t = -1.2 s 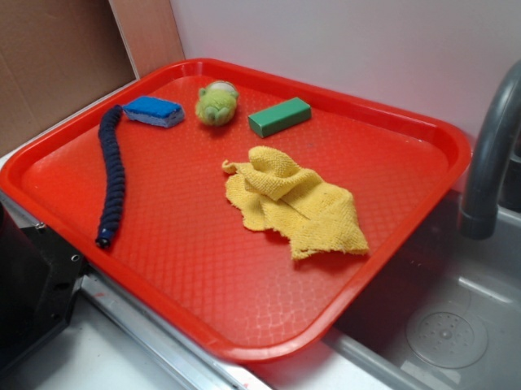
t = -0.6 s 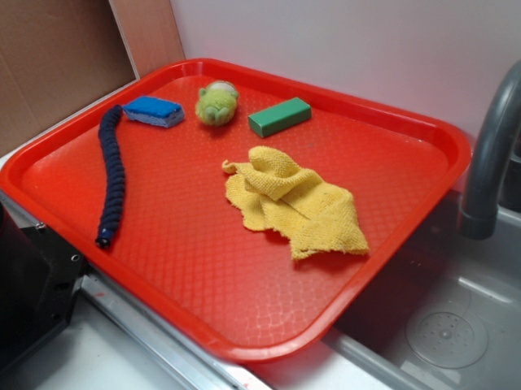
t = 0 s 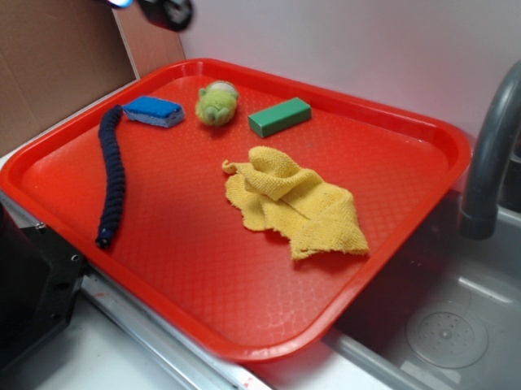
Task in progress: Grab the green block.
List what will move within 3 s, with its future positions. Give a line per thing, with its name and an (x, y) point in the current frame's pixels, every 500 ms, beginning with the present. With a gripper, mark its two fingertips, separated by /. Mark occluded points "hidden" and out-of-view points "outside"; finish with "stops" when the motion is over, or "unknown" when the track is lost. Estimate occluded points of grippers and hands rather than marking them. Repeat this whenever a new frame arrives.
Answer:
green block: (280, 117) (280, 117) (280, 117) (280, 117) (278, 117) (266, 117) (247, 113)
robot's right gripper: (118, 8)/(167, 23) (183, 42)/(231, 58) (224, 77)/(269, 96) (263, 105)/(302, 124) (287, 104)/(314, 118) (275, 107)/(303, 122) (232, 84)/(267, 100)

